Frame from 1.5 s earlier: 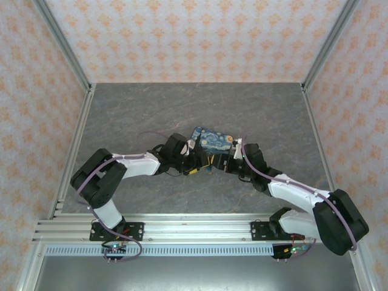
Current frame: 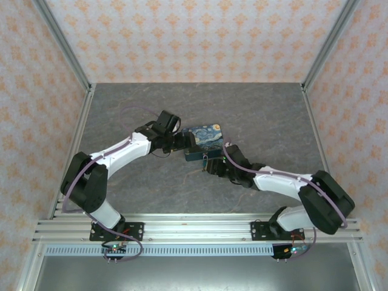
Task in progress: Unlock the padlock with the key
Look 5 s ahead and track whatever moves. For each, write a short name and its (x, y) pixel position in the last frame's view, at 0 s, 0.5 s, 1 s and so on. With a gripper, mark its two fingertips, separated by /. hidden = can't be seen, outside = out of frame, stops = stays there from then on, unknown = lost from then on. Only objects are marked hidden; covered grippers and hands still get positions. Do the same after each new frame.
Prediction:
small key with teal tag: (205, 162) (204, 162) hidden hidden hidden (208, 161) (209, 159) (213, 155) (223, 152) (231, 161) (236, 170)
robot's left gripper: (177, 147)/(192, 142) (174, 148)/(191, 144) (175, 149)/(191, 145) (174, 150)/(190, 146) (176, 151)/(192, 148) (178, 150)/(194, 148) (179, 149)/(195, 147) (180, 149)/(196, 146) (181, 149)/(196, 146) (177, 150)/(194, 148) (167, 147)/(185, 144)
robot's right gripper: (209, 165)/(219, 167) (203, 164)/(214, 165) (202, 163)/(210, 163) (207, 163)/(208, 163) (212, 164)/(212, 164) (209, 163)/(209, 163) (212, 161)/(212, 161) (215, 157)/(215, 157) (222, 149)/(222, 149) (233, 162)/(233, 162) (239, 160)/(247, 172)

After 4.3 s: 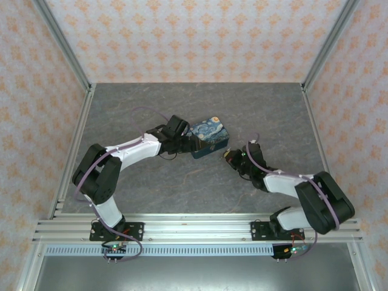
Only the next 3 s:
small key with teal tag: (228, 154) (236, 170) stops
robot's left gripper: (180, 149)/(196, 146) (172, 151)/(190, 149) (149, 138)/(170, 134) (109, 135)/(133, 126) (100, 145)/(123, 137) (114, 139)/(135, 136) (117, 137)/(138, 135)
robot's right gripper: (227, 155)/(227, 155) (237, 164)/(242, 170) (242, 142)/(255, 157) (273, 121)/(293, 134) (272, 135)/(293, 143) (264, 135)/(284, 141) (262, 133)/(282, 137)

